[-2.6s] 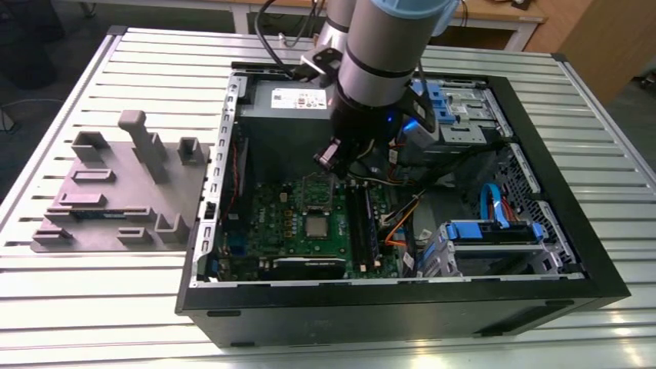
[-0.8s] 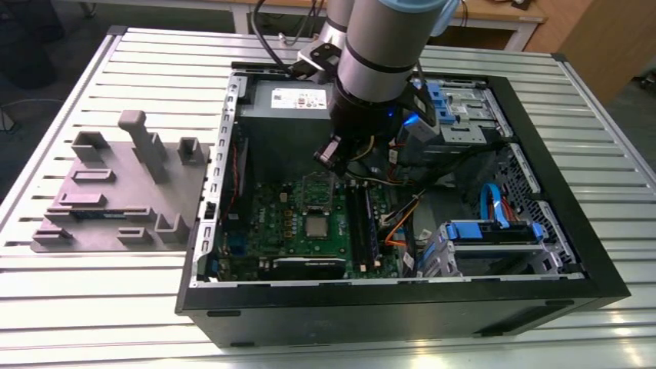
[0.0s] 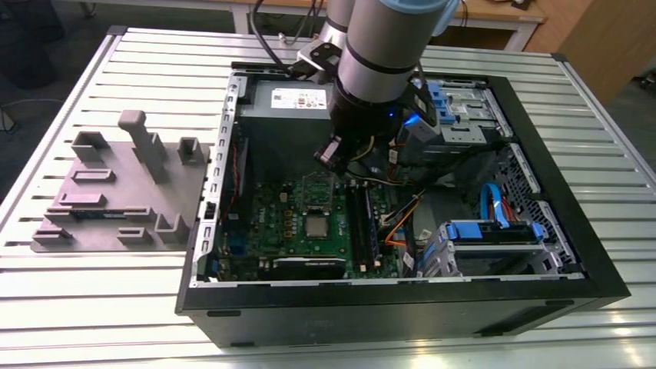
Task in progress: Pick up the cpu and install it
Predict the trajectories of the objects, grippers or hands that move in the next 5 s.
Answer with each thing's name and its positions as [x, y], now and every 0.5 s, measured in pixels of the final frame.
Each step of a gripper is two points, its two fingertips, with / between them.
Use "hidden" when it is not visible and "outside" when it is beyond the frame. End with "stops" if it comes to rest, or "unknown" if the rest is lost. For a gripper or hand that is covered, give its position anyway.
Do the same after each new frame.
gripper: [339, 169]/[339, 169] [339, 170]/[339, 170] [339, 170]/[339, 170] [339, 171]/[339, 171] [339, 172]/[339, 172] [339, 174]/[339, 174] [338, 176]/[338, 176] [338, 177]/[338, 177] [338, 178]/[338, 178] [338, 181]/[338, 181] [338, 184]/[338, 184]

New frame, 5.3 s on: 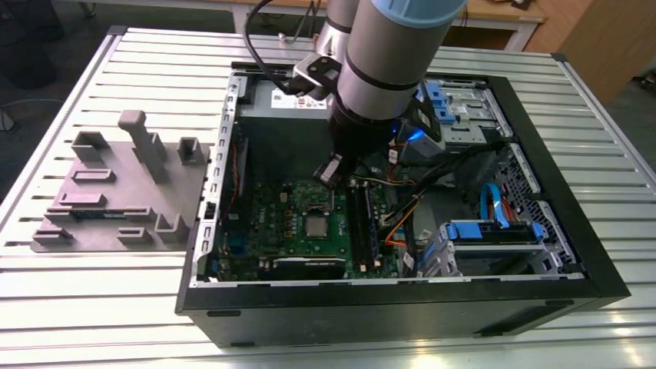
metal CPU socket load plate: [318, 202] [318, 204] [317, 213] [317, 228] stops

